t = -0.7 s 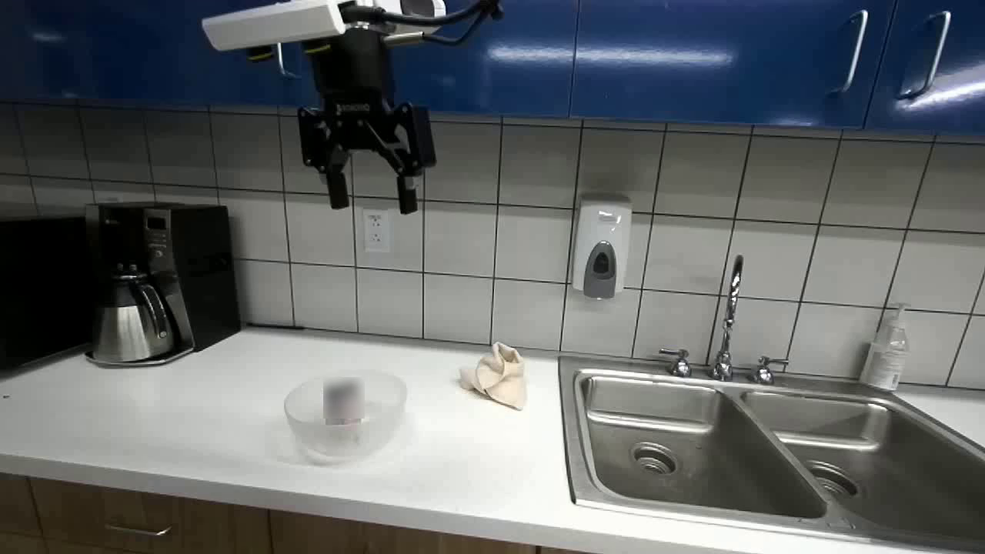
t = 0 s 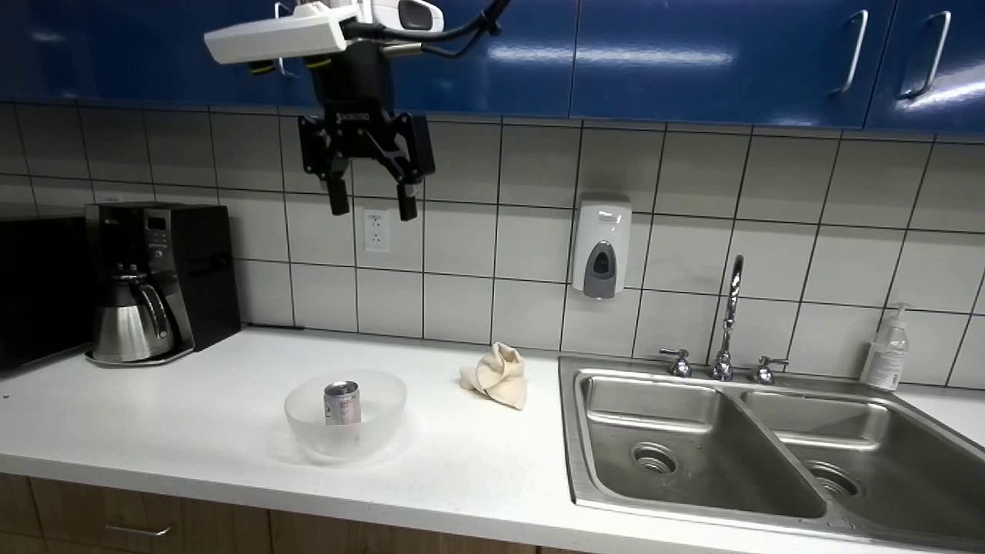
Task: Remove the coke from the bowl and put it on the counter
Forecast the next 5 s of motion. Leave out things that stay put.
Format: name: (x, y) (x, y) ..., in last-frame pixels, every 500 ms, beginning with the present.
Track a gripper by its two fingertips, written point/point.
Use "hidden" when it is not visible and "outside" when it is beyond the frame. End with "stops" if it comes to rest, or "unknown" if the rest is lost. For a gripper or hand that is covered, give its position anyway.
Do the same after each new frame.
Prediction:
silver coke can: (343, 414) (343, 414) (343, 414) (343, 414) (343, 414) (343, 414) (343, 414) (343, 414) (343, 414) (351, 398) (359, 380)
gripper: (411, 219)/(346, 215) (403, 259)/(342, 252) (391, 308)/(335, 298) (373, 352)/(321, 341) (371, 377)/(320, 368) (364, 387)/(314, 380) (365, 403)/(316, 396) (367, 412)/(319, 405) (368, 416)/(320, 409) (367, 417)/(334, 412) (378, 398)/(346, 393)

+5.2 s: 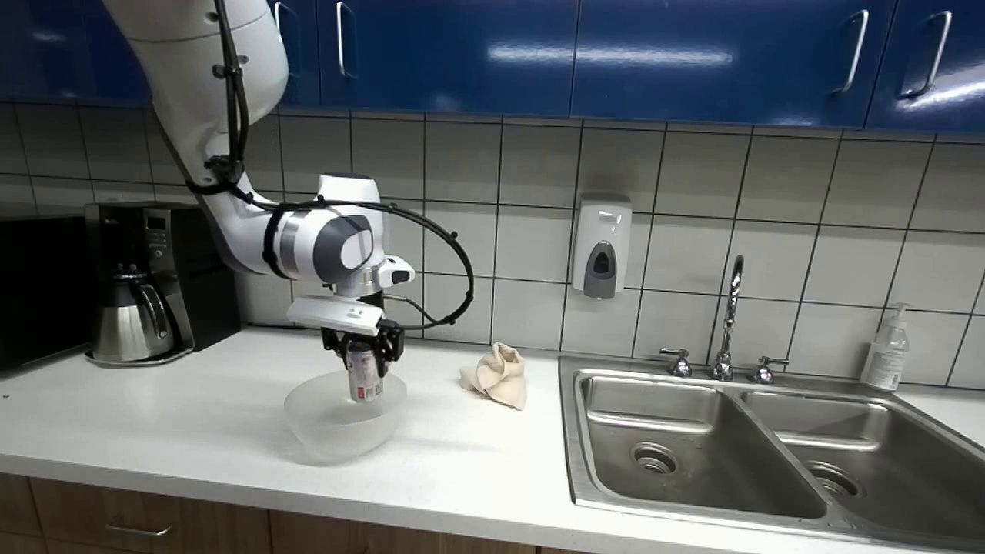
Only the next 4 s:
silver coke can: (363, 369) (396, 344) (428, 327) (448, 370) (462, 426) (465, 445) stops
gripper: (383, 375)/(351, 370) (405, 330)/(373, 326) (451, 329)/(417, 325) (470, 373)/(435, 366) (482, 435)/(448, 425) (488, 453)/(446, 439) (501, 398)/(452, 390) (474, 340)/(421, 333) (394, 307)/(332, 297)

